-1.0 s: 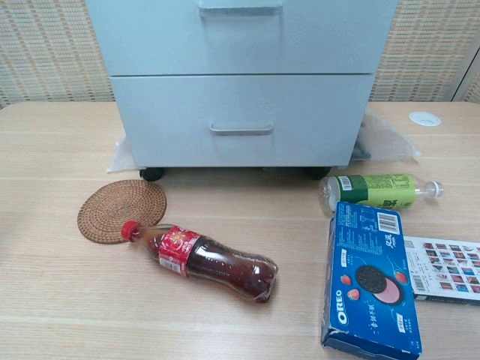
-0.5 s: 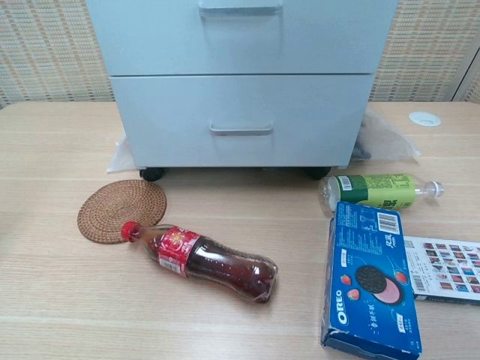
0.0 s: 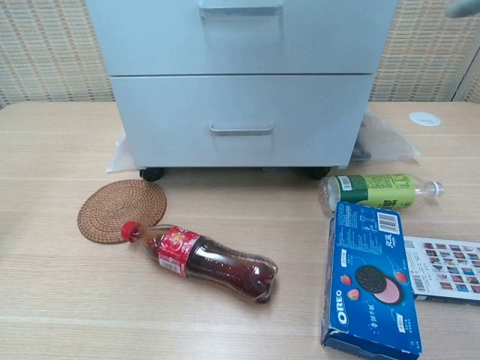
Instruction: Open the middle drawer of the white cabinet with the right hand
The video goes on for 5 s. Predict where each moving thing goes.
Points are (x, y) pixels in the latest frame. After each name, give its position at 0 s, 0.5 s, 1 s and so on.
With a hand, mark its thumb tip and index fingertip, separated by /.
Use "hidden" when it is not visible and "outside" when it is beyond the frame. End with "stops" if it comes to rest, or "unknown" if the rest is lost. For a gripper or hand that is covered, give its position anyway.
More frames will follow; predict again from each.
white drawer with handle: (241, 16) (241, 16) (241, 16) (241, 17) (241, 20) (241, 26) (241, 31) (241, 36) stops
black robot hand with gray fingertips: (447, 11)/(420, 0) (388, 58)/(337, 0) (330, 59)/(276, 1) (315, 67)/(266, 6) (319, 74)/(265, 11) (326, 83)/(264, 20) (329, 92)/(260, 28) (332, 99)/(252, 34) (336, 97)/(245, 29) (351, 79)/(258, 14) (386, 47)/(293, 0)

